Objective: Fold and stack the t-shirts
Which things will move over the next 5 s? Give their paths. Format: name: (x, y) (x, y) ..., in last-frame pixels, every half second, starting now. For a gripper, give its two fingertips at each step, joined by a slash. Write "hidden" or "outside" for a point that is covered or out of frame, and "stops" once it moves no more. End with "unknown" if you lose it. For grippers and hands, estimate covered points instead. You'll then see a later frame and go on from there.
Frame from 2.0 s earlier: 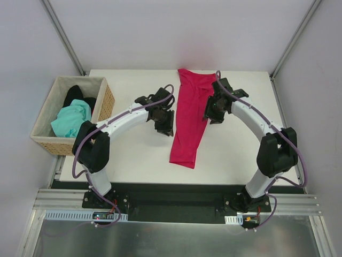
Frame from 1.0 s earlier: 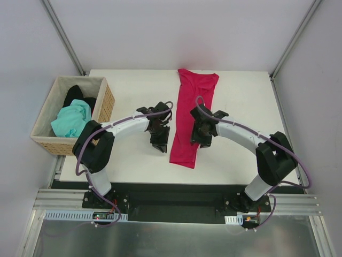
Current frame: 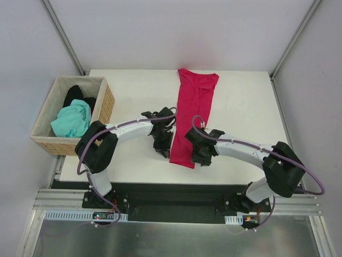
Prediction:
robot's right gripper: (194, 163)/(201, 165) (193, 165)/(199, 166) (190, 168)/(196, 169) (189, 163)/(195, 165) (188, 160)/(195, 161) (189, 159)/(196, 160) (188, 158)/(195, 159) (192, 160)/(192, 160) (193, 160)/(193, 160) (191, 164)/(191, 164) (193, 171)/(193, 171)

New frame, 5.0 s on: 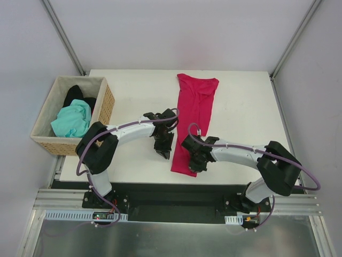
robot's left gripper: (167, 158)/(169, 158) (169, 156)/(171, 156) (170, 155)/(172, 155) (170, 155)/(172, 155) (170, 155)/(172, 155) (169, 156)/(170, 157) (168, 157)/(169, 157) (168, 157)/(170, 157) (172, 167)/(174, 167) (171, 168)/(174, 169) (171, 169)/(175, 170)
robot's right gripper: (192, 172)/(192, 172) (189, 171)/(193, 172) (196, 172)/(200, 173) (195, 174)/(199, 175) (194, 175)/(199, 176) (194, 175)/(199, 176) (195, 175)/(195, 175) stops

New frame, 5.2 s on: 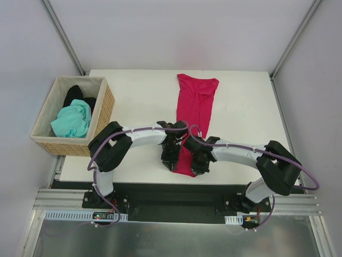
crimson t-shirt: (193, 123) (193, 123) (194, 119) (194, 116) (194, 113) (194, 112) (194, 116) (194, 119) (194, 119) (194, 115) (194, 115)
robot's left gripper: (172, 170)/(175, 171) (174, 171)/(175, 171) (176, 164)/(177, 164) (177, 158)/(178, 158) (178, 152)/(179, 152) (177, 150)/(178, 150) (177, 158)/(178, 159) (178, 166)/(179, 166) (180, 159)/(181, 159) (179, 148)/(180, 148) (178, 146)/(179, 146)
robot's right gripper: (195, 175)/(195, 175) (195, 174)/(195, 174) (196, 164)/(196, 164) (197, 155)/(197, 155) (200, 149)/(200, 149) (202, 147)/(202, 147) (202, 149)/(202, 149) (201, 153)/(201, 153) (202, 152)/(202, 152) (202, 146)/(202, 146) (202, 146)/(202, 146)

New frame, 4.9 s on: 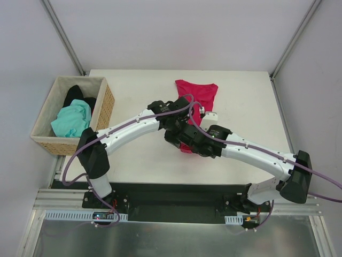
robot's left gripper: (179, 146)/(180, 146) (177, 141)/(177, 141) (178, 131)/(179, 131) (179, 121)/(180, 121) (178, 114)/(179, 114) (178, 116)/(179, 116) (176, 112)/(176, 112) (177, 112)/(178, 112) (173, 115)/(179, 114) (169, 119)/(175, 118) (166, 116)/(173, 115)
robot's right gripper: (202, 146)/(202, 146) (201, 145)/(201, 145) (203, 138)/(203, 138) (203, 128)/(203, 128) (202, 119)/(202, 119) (203, 119)/(203, 119) (201, 113)/(201, 113) (203, 113)/(203, 113) (207, 115)/(207, 115) (205, 108)/(210, 108) (208, 106)/(210, 106)

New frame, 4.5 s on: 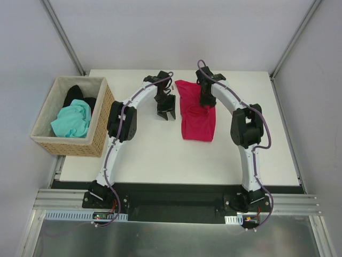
robot's left gripper: (169, 119)/(175, 118) (166, 115)/(173, 115) (167, 113)/(173, 112) (167, 111)/(173, 110) (166, 110)/(173, 109) (167, 110)/(173, 109) (174, 119)/(182, 119) (178, 134)/(185, 134) (181, 137)/(188, 137) stops
robot's right gripper: (205, 107)/(210, 108) (209, 106)/(209, 106) (205, 111)/(205, 111) (200, 114)/(200, 114) (201, 107)/(201, 107) (210, 101)/(213, 102) (213, 113)/(218, 114) (211, 128)/(216, 130) (209, 138)/(214, 140) stops

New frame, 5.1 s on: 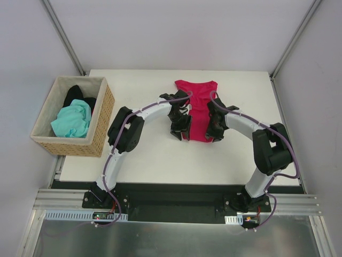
crimson t-shirt: (198, 110) (198, 111) (198, 111) (197, 112) (197, 113) (197, 118) (196, 120) (197, 118) (196, 119) (194, 123) (193, 126)
robot's left gripper: (182, 139)/(189, 139) (186, 138)/(189, 138) (187, 139)/(187, 139) (185, 139)/(186, 139) (184, 139)/(184, 139) (184, 144)/(185, 144) (183, 145)/(184, 145) (187, 136)/(188, 137) (183, 141)/(184, 141) (182, 145)/(182, 145) (181, 151)/(182, 151)
robot's right gripper: (208, 139)/(212, 141) (210, 139)/(212, 139) (210, 141)/(210, 141) (209, 137)/(209, 137) (204, 141)/(204, 141) (204, 142)/(204, 142) (205, 144)/(205, 144) (205, 138)/(205, 138) (206, 138)/(206, 138) (206, 140)/(206, 140) (205, 143)/(205, 143)

